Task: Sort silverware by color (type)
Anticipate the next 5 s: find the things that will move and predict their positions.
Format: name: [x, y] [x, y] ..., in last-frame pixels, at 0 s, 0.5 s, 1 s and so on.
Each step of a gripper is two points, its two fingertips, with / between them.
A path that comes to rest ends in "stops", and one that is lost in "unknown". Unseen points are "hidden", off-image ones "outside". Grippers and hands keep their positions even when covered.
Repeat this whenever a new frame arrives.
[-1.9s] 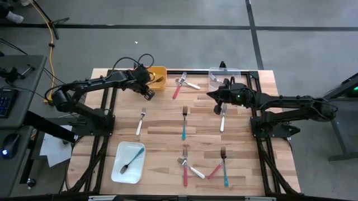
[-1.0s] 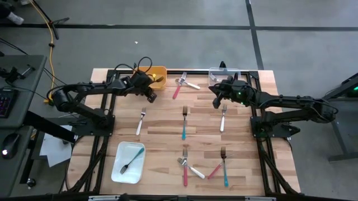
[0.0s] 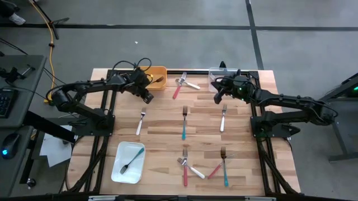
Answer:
robot's left gripper: [149, 94]/[149, 95] [148, 93]/[148, 93] [146, 94]/[146, 94] [146, 94]/[146, 94] [143, 93]/[143, 93] [141, 93]/[141, 93] [142, 94]/[142, 94] [147, 107]/[147, 107] [135, 137]/[136, 139] [131, 154]/[132, 157] [129, 156]/[132, 161]
robot's right gripper: [211, 83]/[211, 83] [211, 85]/[211, 85] [209, 86]/[209, 86] [201, 92]/[201, 92] [200, 91]/[200, 91] stops

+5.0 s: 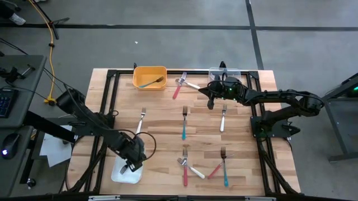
teal-handled fork: [132, 161] [132, 161] [132, 161] [131, 160] [130, 160] [129, 160] [128, 160] [131, 137] [146, 90] [148, 85] [151, 80]
robot's left gripper: [129, 156]/[132, 161] [129, 157]/[132, 161] [128, 156]/[131, 160] [130, 157]/[133, 161] [130, 156]/[133, 160] [131, 157]/[132, 159] [132, 159]/[132, 159] [136, 138]/[136, 138] [151, 86]/[151, 86] [151, 75]/[151, 76] [151, 77]/[151, 78]

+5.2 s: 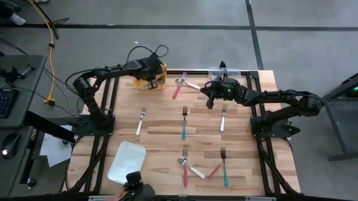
white-handled fork: [188, 84] [188, 84] [188, 84] [188, 84] [188, 84] [188, 83] [184, 93] [179, 108] [178, 117] stops
robot's left gripper: [152, 74]/[152, 75] [159, 77]/[159, 77] [161, 89]/[161, 89] [158, 92]/[158, 92] [158, 92]/[158, 92] [157, 90]/[157, 90] [162, 97]/[162, 97] [173, 104]/[173, 108] [179, 112]/[178, 119] [181, 117]/[180, 123] [181, 116]/[180, 122]
robot's right gripper: [200, 91]/[200, 90] [197, 87]/[199, 84] [189, 84]/[191, 81] [186, 85]/[188, 80] [188, 87]/[190, 84] [188, 86]/[188, 85] [183, 92]/[184, 91] [180, 111]/[180, 110] [179, 120]/[179, 119] stops

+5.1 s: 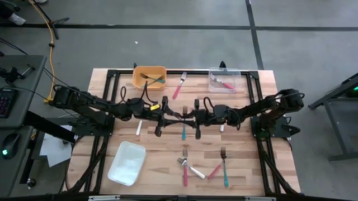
white-handled fork: [178, 118] [178, 118] [164, 131] [149, 145] [136, 157] [133, 163] stops
robot's left gripper: [181, 117]/[180, 122] [182, 117]/[182, 118] [177, 117]/[177, 117] [150, 134]/[150, 134] [132, 159]/[132, 159] [132, 160]/[133, 160] [136, 157]/[137, 160] [140, 156]/[141, 157] [165, 143]/[165, 143] [170, 131]/[170, 131] [170, 131]/[170, 131]
robot's right gripper: [179, 120]/[179, 118] [179, 121]/[179, 118] [179, 121]/[180, 116] [182, 121]/[183, 116] [183, 122]/[184, 117] [183, 122]/[184, 117] [184, 122]/[184, 117] [195, 128]/[195, 123] [210, 140]/[210, 138] [218, 161]/[216, 154] [217, 173]/[215, 166]

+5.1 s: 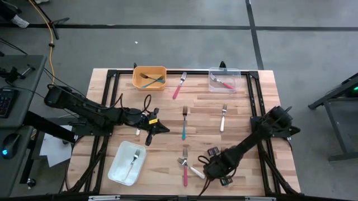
pink-handled fork: hidden hidden hidden [229, 90] [235, 83] [233, 70] [227, 67] [225, 71] [224, 73] stops
robot's right gripper: [217, 172]/[215, 166] [217, 169]/[217, 167] [206, 150]/[206, 149] [223, 91]/[225, 91] [229, 84]/[230, 84] [234, 66]/[235, 66] [228, 63]/[229, 63] [226, 67]/[227, 67] stops

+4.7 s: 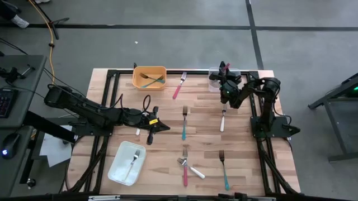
pink-handled fork: [223, 73] [224, 76] [225, 80] stops
robot's left gripper: [170, 129]/[170, 129] [170, 129]/[170, 129] [170, 129]/[170, 129] [170, 128]/[170, 128] [180, 140]/[180, 140] [185, 156]/[183, 161] [192, 165]/[189, 170] [194, 166]/[191, 171] [195, 164]/[192, 168] [194, 161]/[191, 165] [191, 161]/[191, 162]
robot's right gripper: [222, 66]/[226, 67] [225, 66]/[226, 66] [225, 70]/[225, 70] [218, 80]/[219, 79] [211, 85]/[211, 85] [211, 86]/[211, 86] [209, 91]/[209, 91] stops

